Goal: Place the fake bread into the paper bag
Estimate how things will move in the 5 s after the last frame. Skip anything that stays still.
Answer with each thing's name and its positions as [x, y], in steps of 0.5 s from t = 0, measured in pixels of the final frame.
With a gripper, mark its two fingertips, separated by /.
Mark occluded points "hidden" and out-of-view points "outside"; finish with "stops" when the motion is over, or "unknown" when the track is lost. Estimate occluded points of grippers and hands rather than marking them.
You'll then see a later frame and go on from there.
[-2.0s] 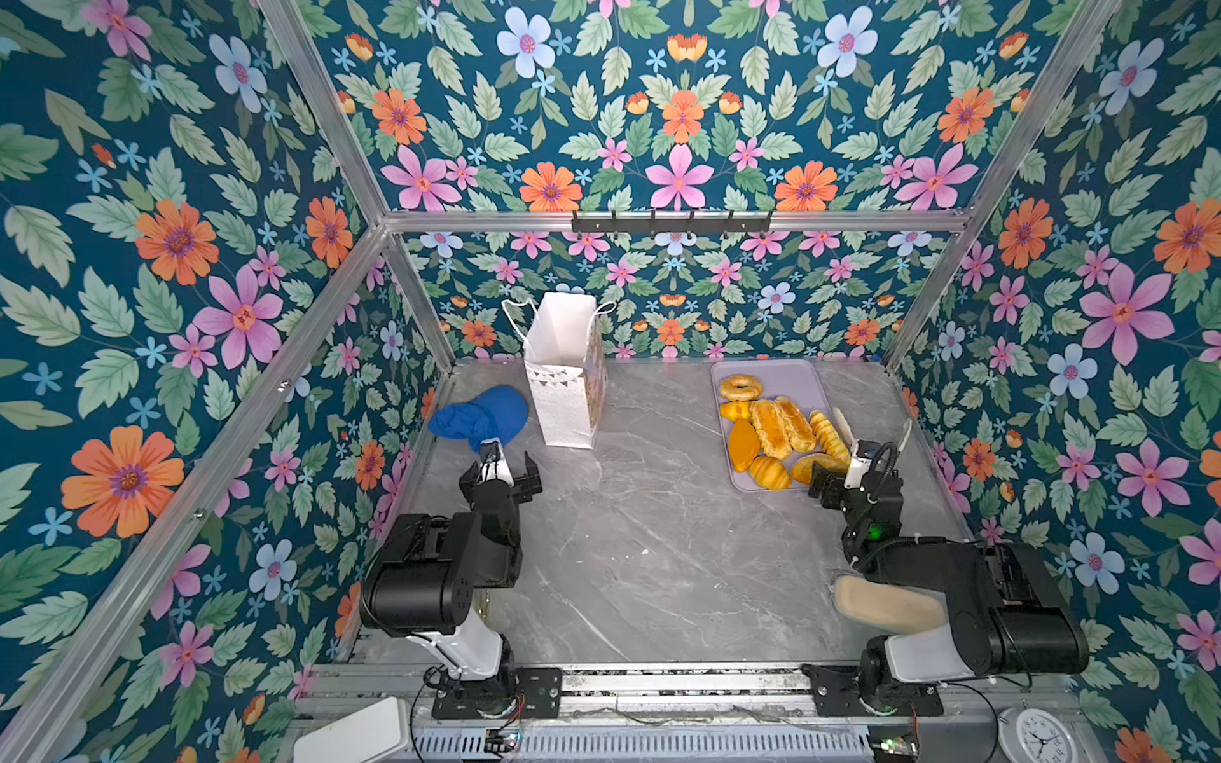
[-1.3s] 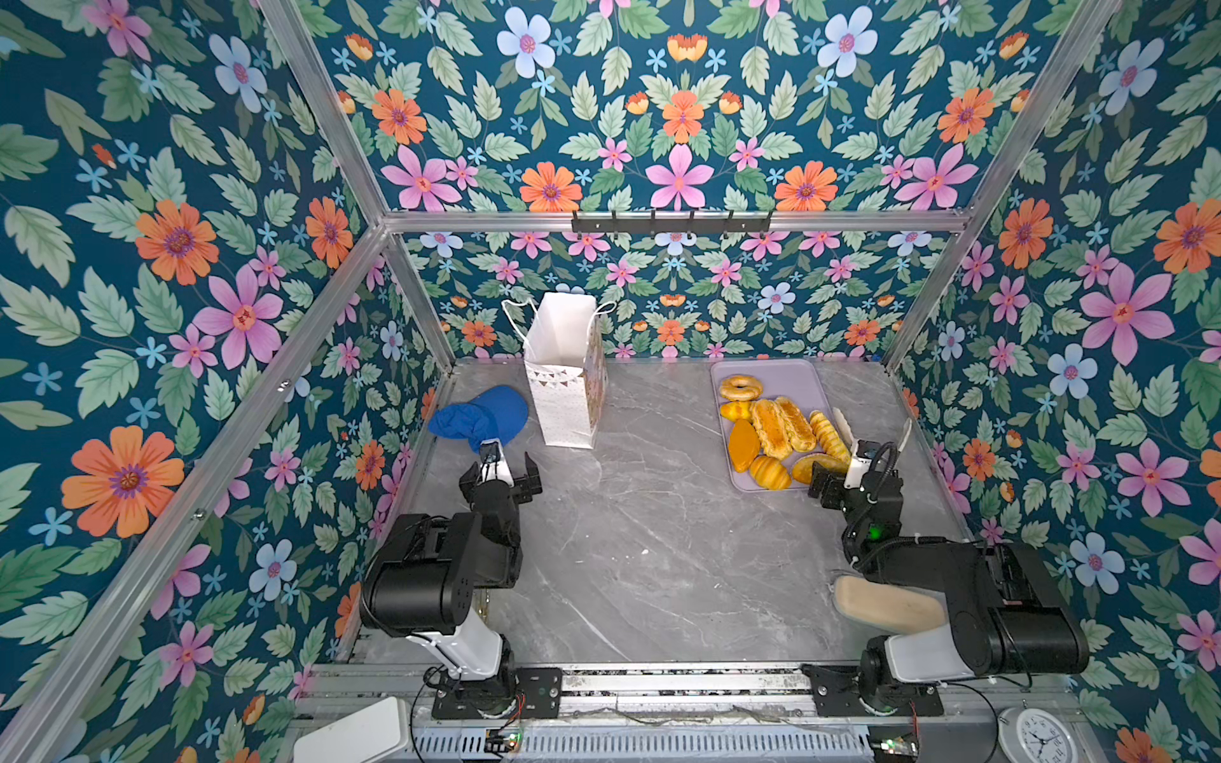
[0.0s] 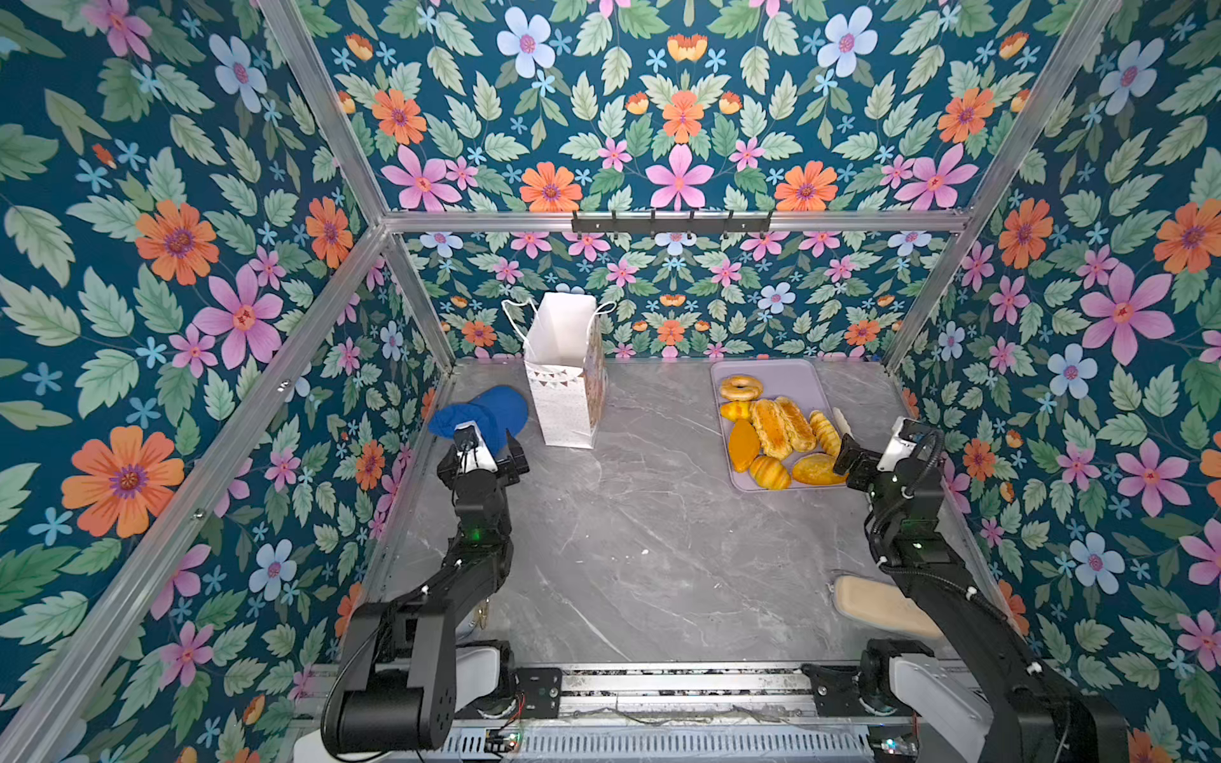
white paper bag: [567, 370] [567, 370] [567, 370] [564, 373] [562, 381] [570, 424] [568, 468] stops
robot's left gripper: [449, 449]/[499, 434] [433, 425]/[482, 400] [472, 380]/[519, 365] [496, 344]/[532, 337] [525, 356]/[526, 356] [525, 411]/[525, 411] [513, 456]/[529, 450] [478, 460]/[521, 444] [466, 446]/[508, 432] [476, 413]/[515, 402] [652, 368]/[694, 377]
robot's right gripper: [846, 438]/[895, 451] [856, 444]/[883, 459] [756, 451]/[779, 455] [702, 459]/[725, 458] [722, 469]/[755, 471] [709, 465]/[740, 464] [697, 462]/[721, 462] [697, 461]/[721, 459] [712, 443]/[734, 442] [784, 403]/[804, 410] [829, 374]/[848, 383]

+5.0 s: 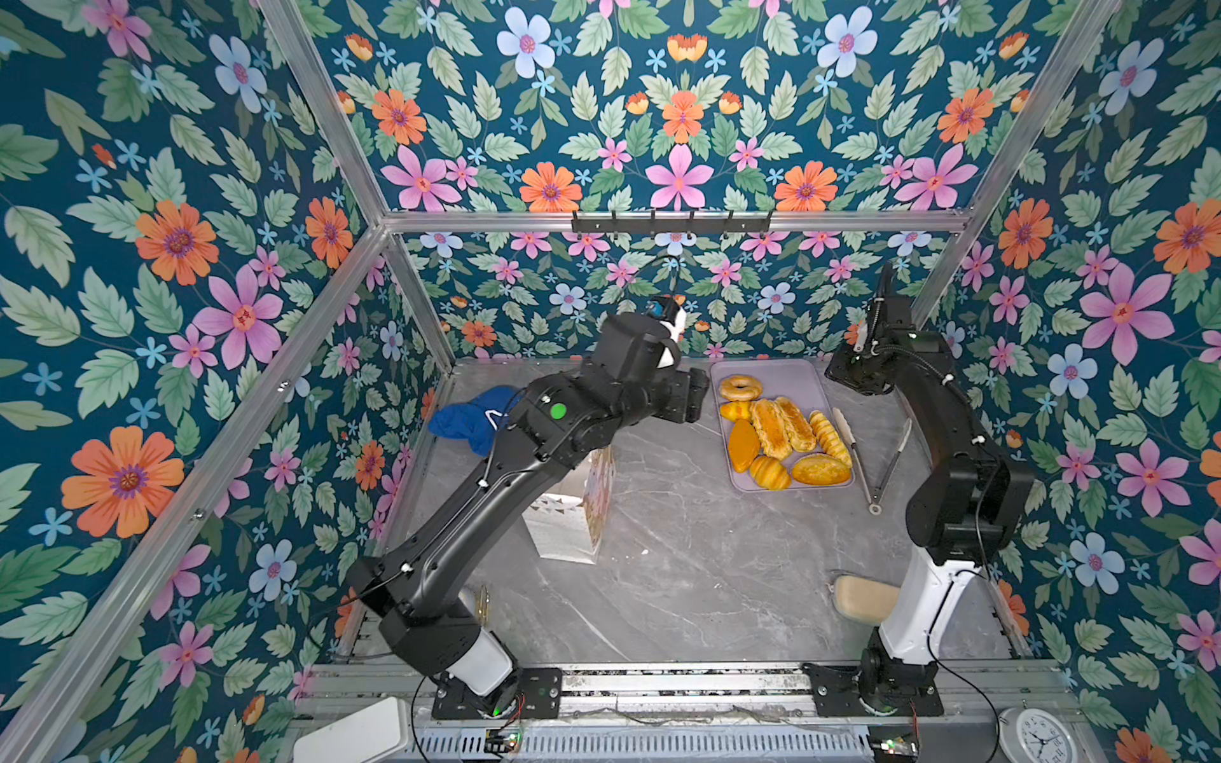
lilac tray: [780, 425] [780, 425] [780, 425] [780, 425] [780, 425] [780, 425] [780, 425] [779, 426] [759, 429] [751, 431] [744, 433]
flat orange bread: [742, 444] [742, 444] [742, 444] [742, 444] [742, 444] [742, 444] [742, 444] [741, 445] [726, 456] [720, 458] [715, 460]
ring-shaped bread: [740, 387] [740, 387] [740, 387] [740, 387] [740, 387] [740, 387] [740, 387] [739, 388] [715, 395] [706, 398] [698, 401]
long topped bread: [769, 427] [769, 427] [769, 427] [769, 427] [769, 427] [769, 427] [769, 427] [768, 428] [751, 435] [744, 436] [736, 437]
second long topped bread: [794, 423] [794, 423] [794, 423] [794, 423] [794, 423] [794, 423] [794, 423] [792, 424] [772, 425] [765, 427] [759, 427]
ridged long roll: [830, 437] [830, 437] [830, 437] [830, 437] [830, 437] [830, 437] [830, 437] [829, 437] [808, 435] [802, 435] [797, 435]
round striped bun: [769, 471] [769, 471] [769, 471] [769, 471] [769, 471] [769, 471] [769, 471] [768, 472] [759, 481] [753, 483] [748, 485]
robot's left gripper: [661, 369]/[703, 378] [704, 391]/[745, 404] [692, 384]/[733, 395] [693, 389]/[734, 398] [697, 389]/[737, 397] [698, 393]/[737, 400] [698, 394]/[738, 401] [700, 395]/[739, 402] [699, 399]/[738, 406] [694, 403]/[733, 409] [690, 403]/[728, 408]
robot's right gripper: [829, 373]/[848, 381] [824, 366]/[839, 369] [818, 394]/[832, 397] [818, 395]/[832, 398] [819, 392]/[828, 395] [814, 393]/[824, 396] [822, 389]/[833, 394] [816, 394]/[822, 396] [795, 392]/[797, 393] [782, 393]/[785, 394] [786, 393]/[795, 400]

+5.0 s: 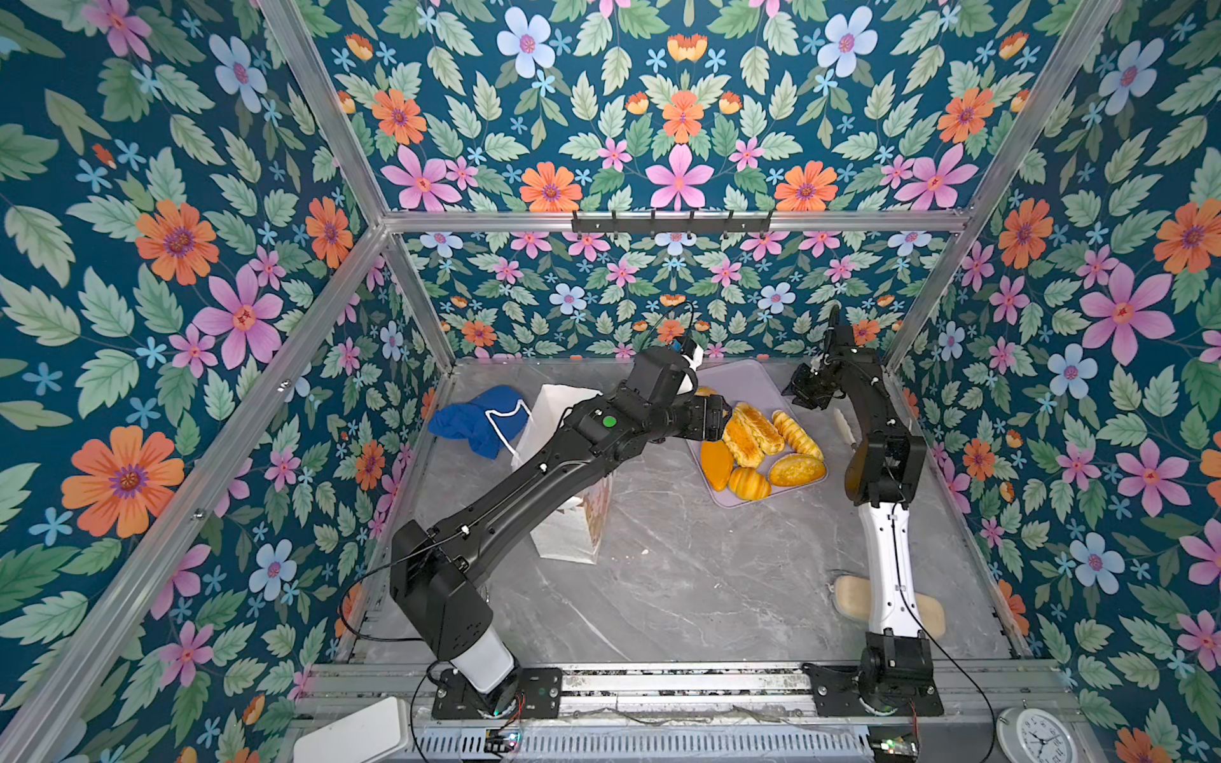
white-tipped metal tongs: [874, 460] [874, 460] [874, 460] [874, 460] [874, 460] [874, 460] [874, 460] [872, 459] [865, 454] [865, 442] [872, 420]
robot's left gripper: [690, 403]/[729, 408] [683, 404]/[722, 409] [644, 394]/[688, 399] [575, 404]/[629, 409] [556, 437]/[610, 438] [581, 435]/[633, 438] [591, 426]/[643, 431] [606, 420]/[657, 426] stops
robot's right gripper: [785, 393]/[794, 400] [810, 373]/[817, 379] [826, 389]/[840, 399] [849, 434]/[891, 462] [855, 469]/[896, 497] [861, 482]/[900, 508] [861, 482]/[901, 502] [853, 468]/[892, 482] [847, 467]/[883, 478] [851, 465]/[876, 473] [862, 434]/[882, 442]

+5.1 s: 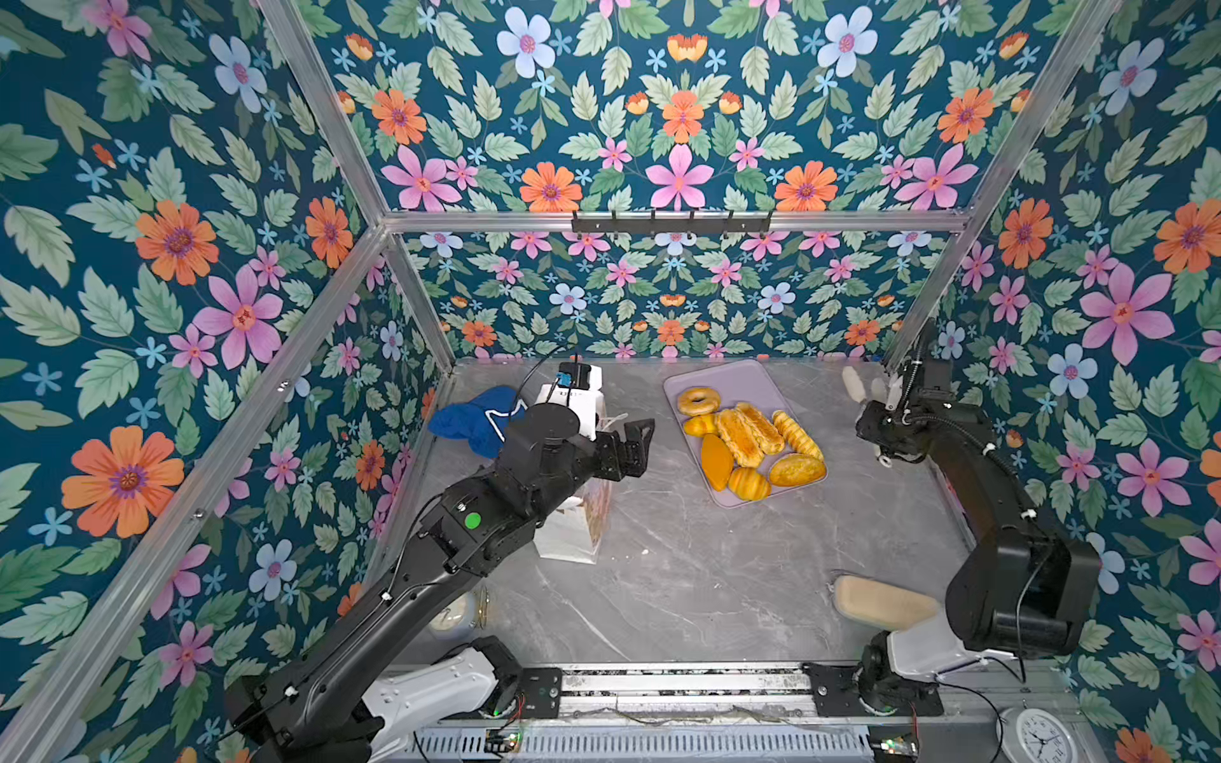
white paper bag: [565, 473] [565, 473] [565, 473] [565, 473] [565, 473] [576, 470] [599, 463] [605, 468] stops
white-tipped metal tongs: [874, 416] [838, 432] [806, 449] [800, 470] [807, 476] [818, 470] [806, 462] [783, 466] [771, 470] [766, 471] [760, 471]
robot's left gripper: [598, 416]/[650, 422] [533, 386]/[598, 388] [474, 438]/[543, 432] [468, 448]/[529, 439] [495, 452]/[539, 446] [536, 447]/[545, 446] [566, 437]/[566, 436] [568, 451]/[574, 449] [560, 451]/[582, 444] stops
robot's right gripper: [859, 427]/[879, 435] [804, 423]/[823, 427] [793, 459]/[807, 463] [789, 481]/[803, 486] [796, 490]/[811, 495] [818, 481]/[834, 488] [800, 468]/[816, 474] [771, 482]/[786, 487] [758, 490]/[774, 494] stops

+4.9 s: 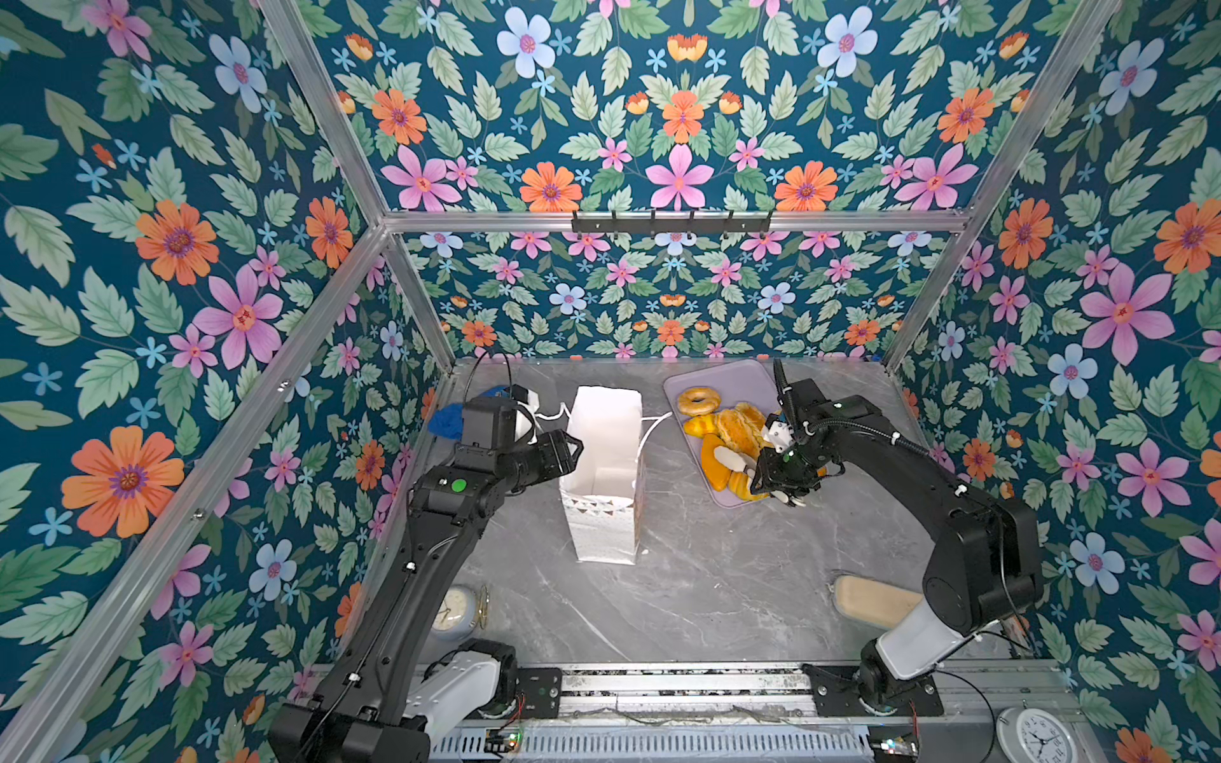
white-tipped metal tongs: [761, 471] [756, 469] [762, 465] [769, 462] [778, 452] [780, 425] [764, 412] [721, 416] [684, 430] [672, 446] [670, 457]
flat orange bread: [715, 460] [715, 460] [720, 448] [725, 437] [731, 418] [727, 380] [700, 355] [646, 361] [612, 383] [606, 409] [605, 425]
robot's right gripper: [753, 492]/[769, 494] [751, 489]/[766, 491] [756, 486]/[766, 487] [763, 476]/[773, 478] [770, 467]/[780, 469] [770, 441]/[779, 443] [759, 424]/[766, 427] [707, 432]/[713, 434] [676, 449]/[684, 450] [667, 469]/[676, 469] [667, 476]/[677, 475]

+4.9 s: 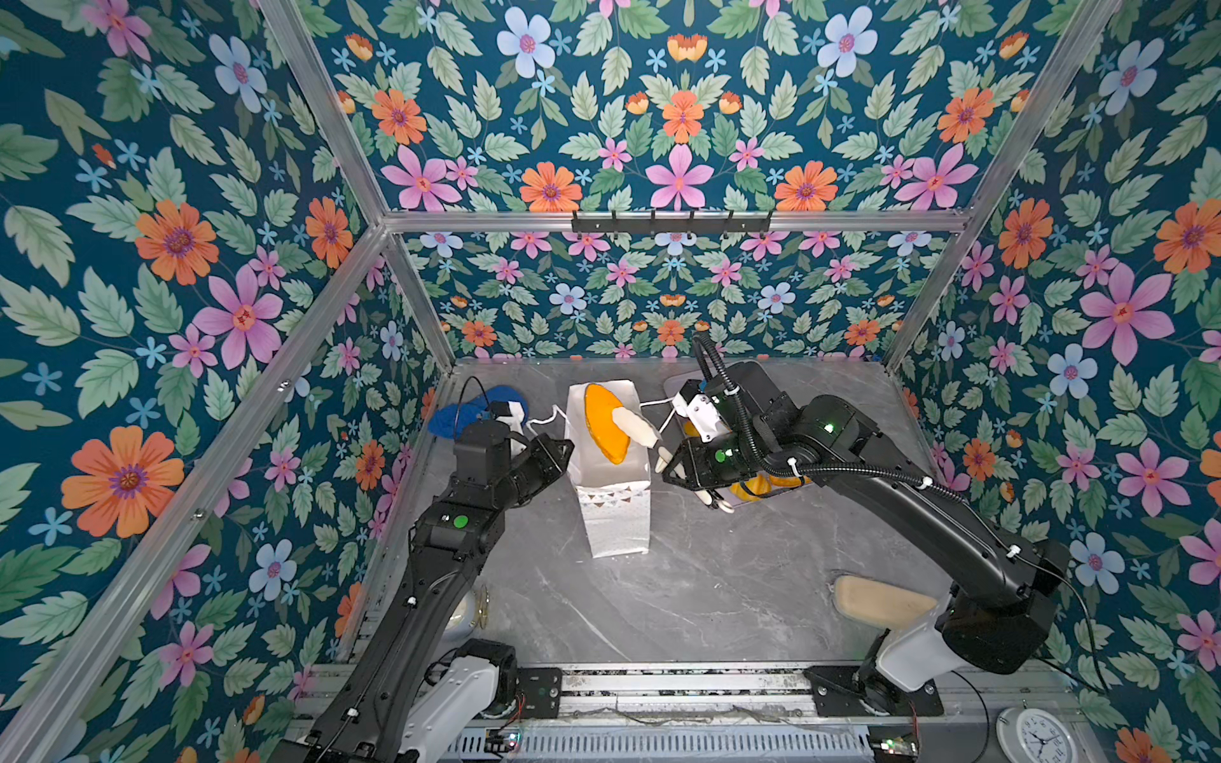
white-tipped metal tongs: [670, 456] [672, 460] [672, 460] [676, 439] [716, 423] [770, 428] [779, 448] [771, 449] [762, 443] stops
flat orange bread: [605, 423] [607, 429] [614, 458] [621, 469] stops
robot's right gripper: [665, 476]/[675, 475] [665, 479]/[679, 477] [664, 479]/[680, 476] [663, 464]/[675, 461] [707, 432]/[720, 430] [766, 438]/[781, 438] [772, 471]/[786, 470] [768, 465]/[784, 464] [761, 462]/[779, 458] stops

